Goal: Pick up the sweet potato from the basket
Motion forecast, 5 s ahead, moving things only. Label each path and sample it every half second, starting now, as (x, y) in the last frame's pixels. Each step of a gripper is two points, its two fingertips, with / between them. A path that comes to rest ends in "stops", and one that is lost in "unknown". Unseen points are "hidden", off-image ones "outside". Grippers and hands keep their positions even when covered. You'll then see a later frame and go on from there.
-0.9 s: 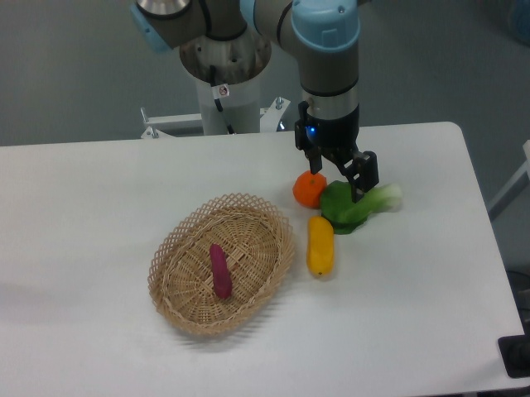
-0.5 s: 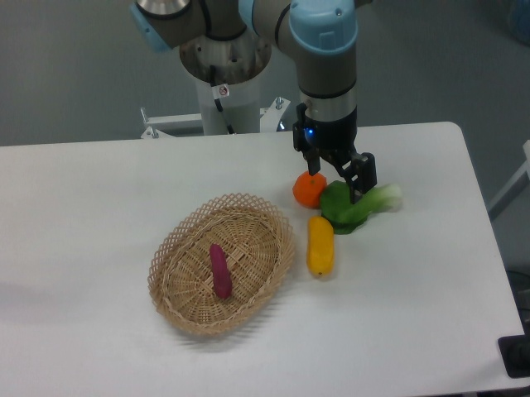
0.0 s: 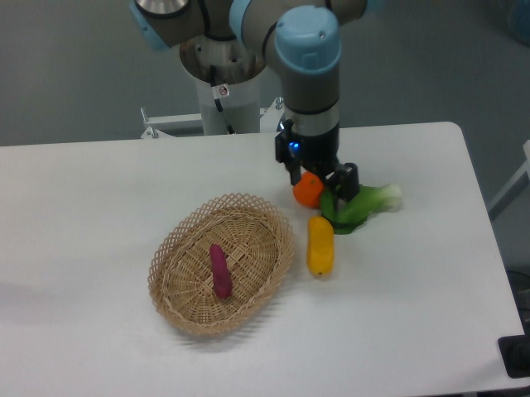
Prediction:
purple sweet potato: (220, 271) (220, 271) (220, 271) (220, 271) (220, 272) (220, 274) (222, 278) (227, 285) (289, 262) (353, 217) (394, 188)
gripper: (337, 206)/(298, 182) (282, 231)/(241, 211) (257, 261)/(214, 251) (248, 275)/(206, 266) (244, 278)/(203, 270) (239, 282)/(207, 274) (233, 284)/(214, 280) (239, 293)/(221, 289) (295, 278)/(276, 274) (366, 226)/(346, 220) (410, 192)/(390, 185)

